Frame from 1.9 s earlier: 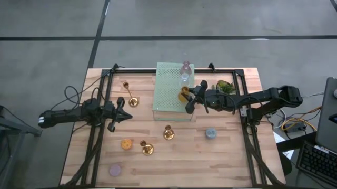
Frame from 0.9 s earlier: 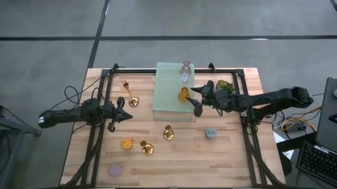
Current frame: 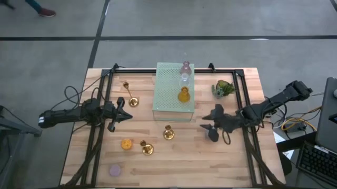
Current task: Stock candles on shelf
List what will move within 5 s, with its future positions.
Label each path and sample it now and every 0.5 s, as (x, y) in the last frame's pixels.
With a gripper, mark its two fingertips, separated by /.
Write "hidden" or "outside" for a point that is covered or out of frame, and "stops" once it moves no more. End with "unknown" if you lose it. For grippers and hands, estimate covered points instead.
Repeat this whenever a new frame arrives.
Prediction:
blue patterned candle tin: (211, 133) (211, 133) (211, 133) (211, 133) (209, 133) (204, 131) (198, 129) (189, 121) (175, 112) (169, 106) (168, 102)
robot's right gripper: (200, 125)/(201, 119) (210, 135)/(213, 128) (210, 139)/(215, 128) (208, 140)/(212, 129) (207, 140)/(210, 131) (205, 142)/(208, 133) (197, 136)/(200, 126) (188, 127)/(191, 116) (174, 119)/(177, 108) (169, 113)/(170, 102) (168, 106)/(169, 96)

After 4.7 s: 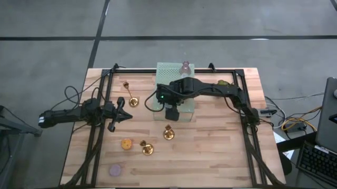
blue patterned candle tin: (168, 103) (168, 101) (169, 99) stops
robot's right gripper: (168, 111)/(170, 100) (167, 103)/(169, 93) (168, 99)/(170, 89) (169, 102)/(170, 93) (168, 103)/(170, 91) (170, 100)/(172, 88) (173, 103)/(173, 103) (188, 115)/(188, 115) (203, 115)/(203, 115) (213, 111)/(213, 111) (217, 111)/(217, 111)

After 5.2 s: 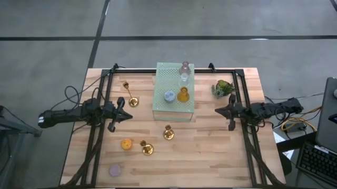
robot's left gripper: (133, 118)/(132, 118) (133, 118)/(132, 118) (133, 118)/(132, 118) (133, 118)/(132, 118) (133, 118)/(132, 118) (130, 114)/(130, 115) (130, 106)/(128, 108) (132, 103)/(128, 111) (128, 112)/(128, 120) (131, 122)/(131, 130) (128, 133)/(129, 142)

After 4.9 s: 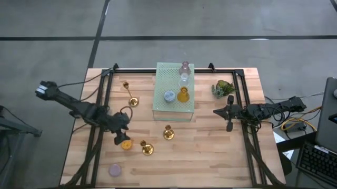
orange patterned candle tin: (126, 144) (126, 144) (126, 144) (126, 144) (127, 143) (127, 142) (126, 142) (125, 141) (125, 139) (125, 132) (133, 117)
robot's left gripper: (129, 131)/(131, 140) (125, 138)/(127, 148) (126, 139)/(128, 149) (126, 141)/(128, 151) (126, 141)/(129, 151) (126, 141)/(129, 151) (127, 140)/(130, 150) (128, 140)/(130, 149) (127, 138)/(129, 147) (125, 127)/(128, 137) (134, 112)/(136, 123)

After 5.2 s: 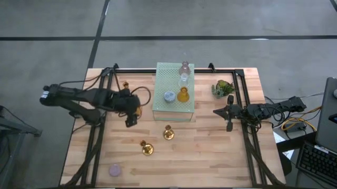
orange patterned candle tin: (136, 112) (146, 98) (155, 81) (164, 76) (167, 78) (168, 80) (168, 81) stops
robot's left gripper: (138, 104)/(140, 115) (147, 88)/(149, 100) (154, 71)/(156, 82) (165, 69)/(167, 78) (168, 73)/(170, 83) (168, 78)/(169, 87) (170, 76)/(171, 85) (170, 76)/(171, 85) (170, 75)/(172, 86) (168, 70)/(170, 82) (154, 76)/(155, 90)

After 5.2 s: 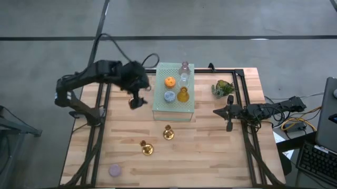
robot's left gripper: (147, 88)/(147, 102) (126, 129)/(129, 143) (121, 158)/(125, 172) (114, 167)/(121, 179) (109, 171)/(116, 183) (112, 170)/(119, 182) (112, 169)/(119, 181) (113, 169)/(119, 180) (113, 169)/(119, 178) (115, 165)/(120, 174) (116, 164)/(121, 173)

